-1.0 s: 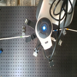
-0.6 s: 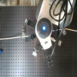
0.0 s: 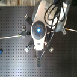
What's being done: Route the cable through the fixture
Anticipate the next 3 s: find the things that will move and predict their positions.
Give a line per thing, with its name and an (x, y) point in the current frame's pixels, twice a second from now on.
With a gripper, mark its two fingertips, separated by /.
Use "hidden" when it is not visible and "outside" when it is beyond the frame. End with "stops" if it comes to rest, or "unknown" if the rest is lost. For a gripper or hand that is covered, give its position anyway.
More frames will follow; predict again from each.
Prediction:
robot's right gripper: (39, 35)/(39, 34) (38, 34)/(38, 34) (37, 35)/(38, 34) (38, 35)/(38, 34) (38, 35)/(38, 34) (37, 34)/(37, 33) (37, 35)/(37, 34)

